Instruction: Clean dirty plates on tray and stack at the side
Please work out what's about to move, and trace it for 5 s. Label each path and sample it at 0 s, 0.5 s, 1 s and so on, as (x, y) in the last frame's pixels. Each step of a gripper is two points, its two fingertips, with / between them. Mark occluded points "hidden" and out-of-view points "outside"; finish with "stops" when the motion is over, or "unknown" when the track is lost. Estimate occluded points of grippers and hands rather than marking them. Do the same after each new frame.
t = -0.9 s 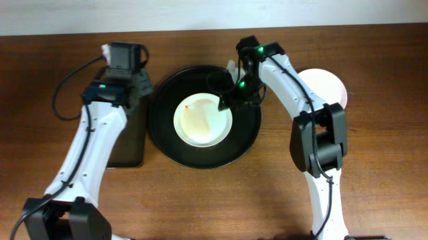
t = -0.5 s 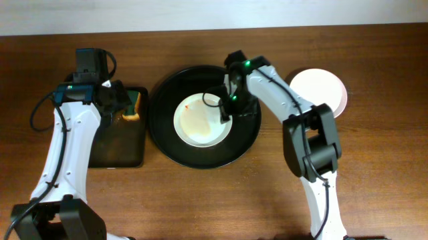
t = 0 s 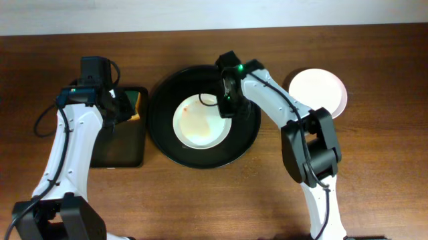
white plate: (202, 121) (237, 113) (224, 97) (210, 81) (242, 86) (274, 92) (286, 94) (310, 94) (320, 93) stops
robot's left gripper: (115, 117)/(125, 113) (114, 118)/(126, 113) (114, 118)/(126, 113) (111, 119)/(129, 112) (104, 122)/(136, 109) stops
robot's right gripper: (229, 117)/(229, 117) (261, 96)/(261, 96) (218, 71)/(219, 71) (221, 67)/(221, 67) (332, 70)/(332, 70) (336, 90)/(351, 98) (299, 92)/(312, 94) (331, 91)/(347, 95) (283, 74)/(310, 78) (254, 73)/(283, 69) outside

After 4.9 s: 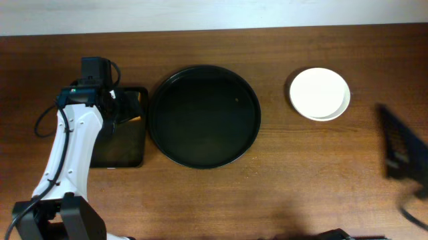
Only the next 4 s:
robot's left gripper: (104, 123)/(136, 110) (104, 123)/(136, 110) (104, 123)/(136, 110) (104, 123)/(136, 110) (91, 138)/(126, 123) (84, 145)/(119, 138) (102, 155)/(138, 151) stops
robot's right gripper: (383, 102)/outside (343, 137)/(396, 135) (305, 147)/(341, 144) stops

